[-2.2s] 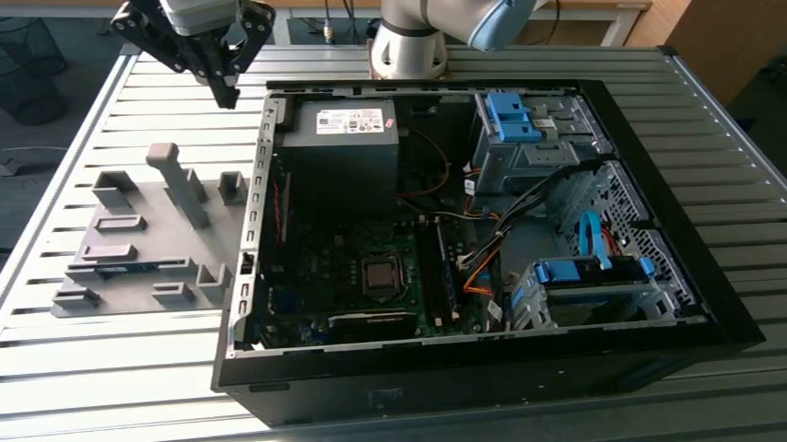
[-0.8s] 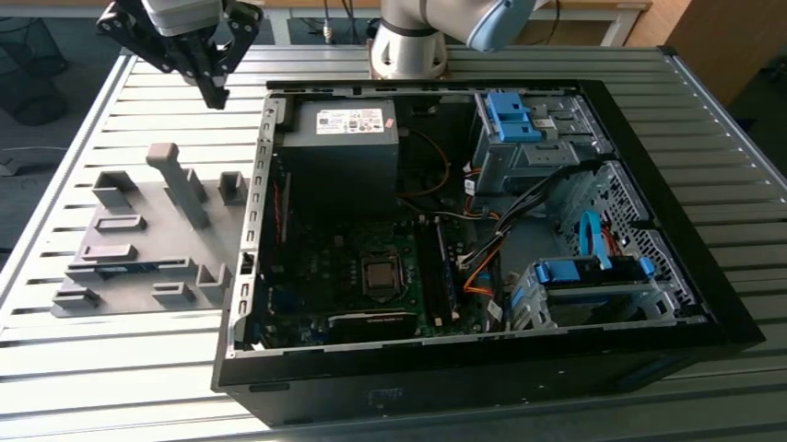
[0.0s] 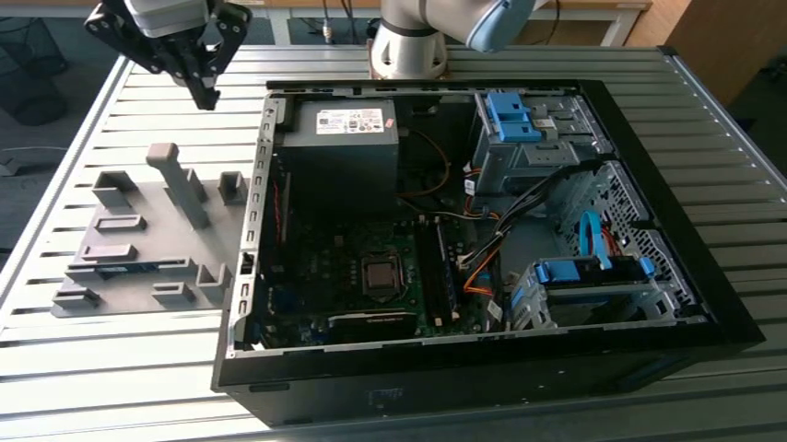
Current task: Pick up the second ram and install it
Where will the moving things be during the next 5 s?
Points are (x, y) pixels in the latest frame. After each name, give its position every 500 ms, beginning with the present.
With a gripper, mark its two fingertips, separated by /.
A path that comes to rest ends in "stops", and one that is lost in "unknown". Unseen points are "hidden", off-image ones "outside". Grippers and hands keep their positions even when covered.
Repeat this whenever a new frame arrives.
gripper: (206, 116)/(206, 116) (199, 123)/(198, 123) (189, 129)/(188, 129) (174, 131)/(174, 131) (159, 133)/(159, 133) (145, 134)/(145, 134) (131, 137)/(130, 137) (115, 141)/(114, 141) (102, 149)/(101, 149) (84, 156)/(83, 156) (64, 158)/(63, 158)

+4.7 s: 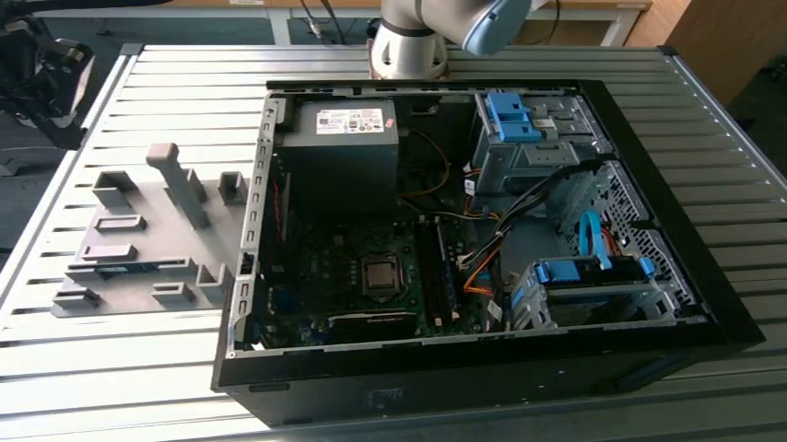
gripper: (74, 157)/(74, 157) (63, 158)/(62, 158) stops

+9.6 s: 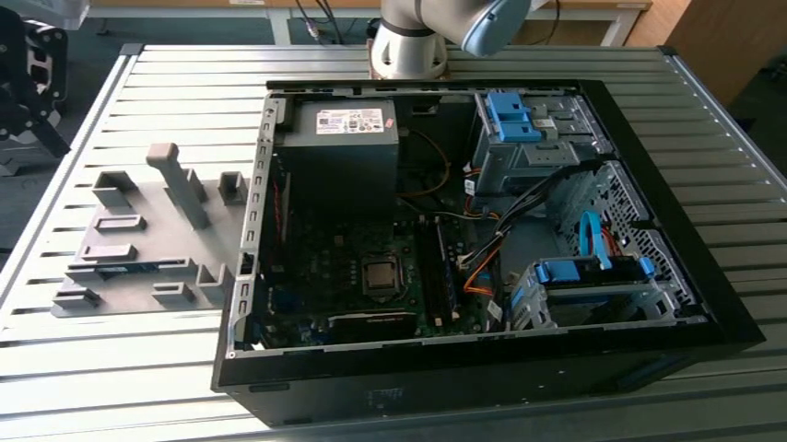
gripper: (54, 166)/(54, 166) (54, 166)/(54, 167) (54, 167)/(53, 167) (53, 168)/(53, 168) (53, 169)/(53, 169) (58, 163)/(48, 176) (59, 163)/(47, 180) (60, 165)/(48, 182) (65, 165)/(46, 193) (67, 173)/(50, 202) (68, 175)/(50, 204)

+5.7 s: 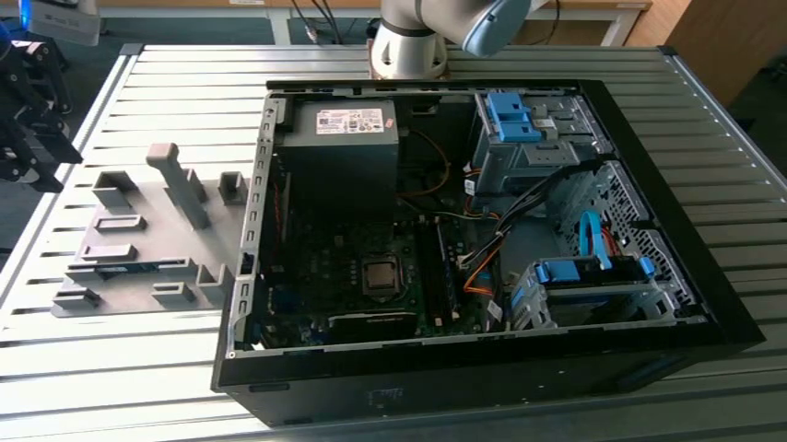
gripper: (68, 176)/(50, 204) (67, 178)/(50, 206) (70, 183)/(53, 211) (74, 187)/(57, 215) (77, 192)/(60, 219) (80, 196)/(64, 223) (82, 198)/(66, 226) stops

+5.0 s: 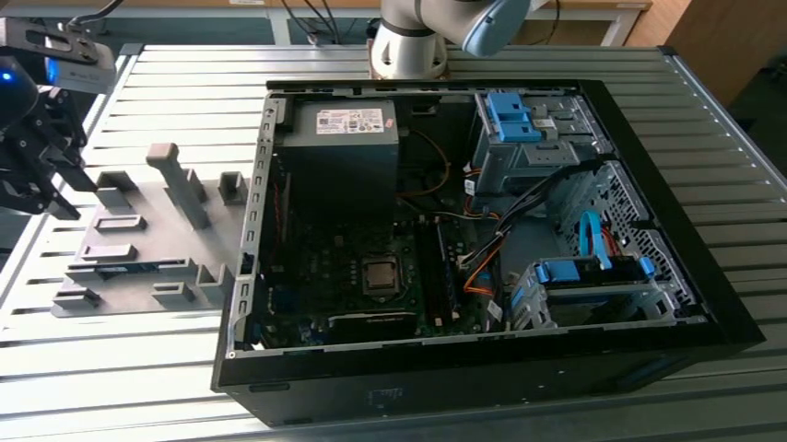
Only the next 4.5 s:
gripper: (84, 203)/(69, 230) (84, 204)/(69, 231) (84, 204)/(69, 231) (85, 204)/(70, 231) (87, 207)/(72, 234) (91, 212)/(76, 239) (92, 220)/(78, 246) (93, 226)/(80, 253) stops

